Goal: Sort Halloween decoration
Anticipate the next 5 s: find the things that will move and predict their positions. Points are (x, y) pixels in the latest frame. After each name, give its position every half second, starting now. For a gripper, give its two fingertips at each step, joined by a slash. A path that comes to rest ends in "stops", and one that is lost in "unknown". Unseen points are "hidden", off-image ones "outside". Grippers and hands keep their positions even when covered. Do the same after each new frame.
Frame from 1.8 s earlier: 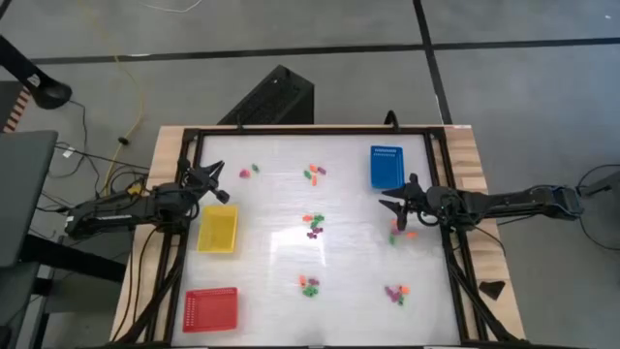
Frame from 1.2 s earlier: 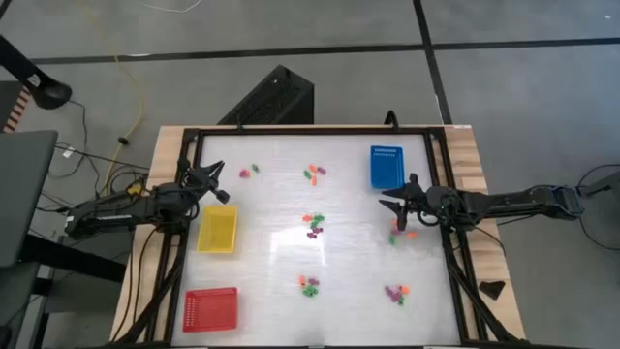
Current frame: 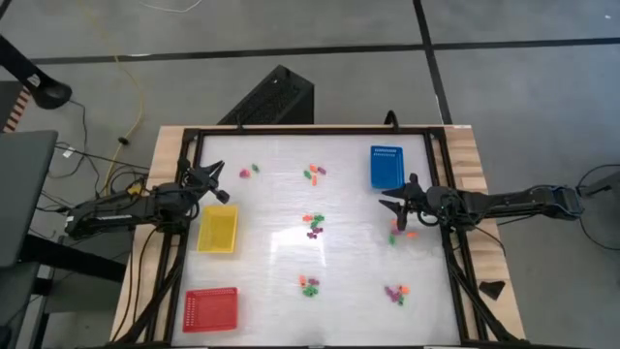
robot's right gripper: (378, 202)/(381, 194) (376, 189)/(379, 181) (389, 206)/(393, 199) (398, 246)/(404, 240) (382, 288)/(388, 282) (382, 297)/(390, 290) (378, 300)/(385, 294) (386, 294)/(394, 287) (382, 297)/(389, 291) stops

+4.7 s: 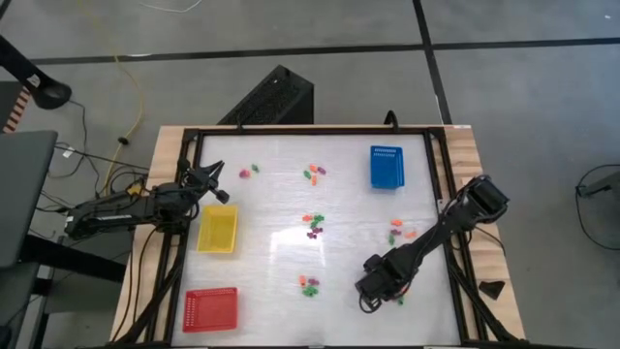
small purple toy: hidden hidden (355, 276) (355, 276) (355, 276) (355, 276) (355, 275) (355, 274) (356, 272) (357, 225) hidden
robot's right gripper: (387, 296)/(391, 292) (373, 285)/(374, 284) (353, 227)/(353, 227) (334, 230)/(334, 228) (349, 271)/(349, 269) (358, 277)/(358, 274) (356, 278)/(354, 266) (356, 281)/(354, 272) (356, 269)/(356, 267) (362, 200)/(363, 197) (385, 162)/(388, 159)

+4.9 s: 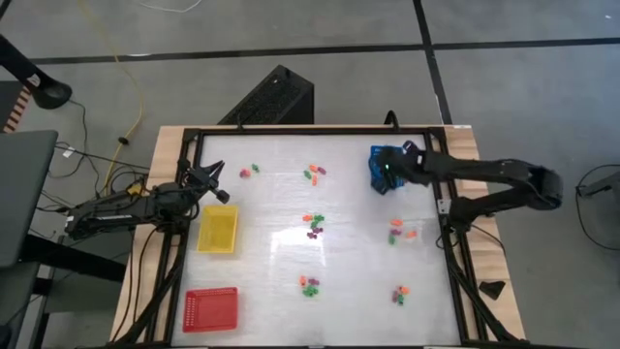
small green toy: (319, 218) (319, 218) (319, 218) (319, 218) (319, 218) (319, 218) (319, 218) (289, 210) (263, 219) (238, 227) (223, 231)
robot's right gripper: (383, 164)/(385, 162) (386, 162)/(395, 155) (352, 199)/(358, 188) (322, 225)/(324, 213) (319, 220)/(320, 208) (318, 224)/(320, 213) (320, 219)/(320, 216) (284, 213)/(284, 210) (237, 220)/(237, 217) (220, 225)/(220, 219) (238, 219)/(237, 208)

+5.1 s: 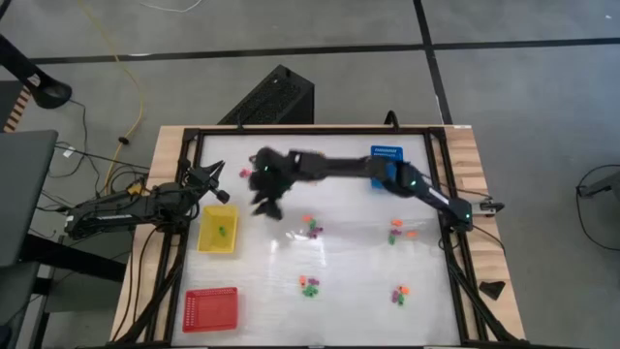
small orange toy: (314, 180) (314, 180) (314, 180) hidden hidden (253, 251) (245, 266) (234, 291) (228, 304) (223, 297) (222, 306)
robot's right gripper: (258, 213)/(256, 203) (272, 174)/(275, 165) (309, 173)/(314, 165) (315, 182)/(321, 174) (317, 187)/(319, 184) (275, 222)/(275, 220) (236, 282)/(235, 279) (232, 291)/(231, 288) (226, 309)/(224, 307) (219, 299)/(217, 295) (222, 301)/(217, 285)

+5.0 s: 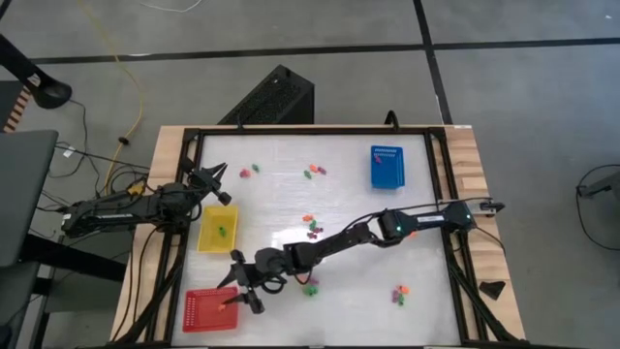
small orange toy: (411, 235) (411, 235) (411, 235) hidden hidden hidden hidden (421, 173) hidden hidden (421, 173)
robot's right gripper: (222, 301)/(217, 285) (273, 278)/(264, 263) (353, 247)/(349, 232) (402, 243)/(408, 231) (409, 239)/(412, 226) (414, 238)/(416, 228) (407, 232)/(407, 232) (388, 222)/(389, 220) (397, 205)/(399, 203) (391, 213)/(399, 205) (388, 214)/(397, 207)

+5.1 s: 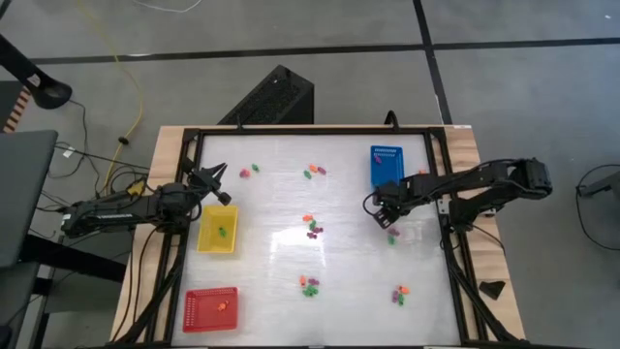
small orange toy: hidden hidden hidden hidden (293, 248) (231, 295) (221, 303) (216, 311) (212, 317) stops
robot's right gripper: (387, 214)/(396, 208) (387, 209)/(395, 203) (385, 211)/(391, 206) (372, 208)/(373, 207) (296, 247)/(296, 244) (231, 299)/(231, 297) (225, 306)/(223, 300) (247, 291)/(240, 283) (318, 257)/(314, 248) (318, 237)/(317, 228) (319, 236)/(319, 227)

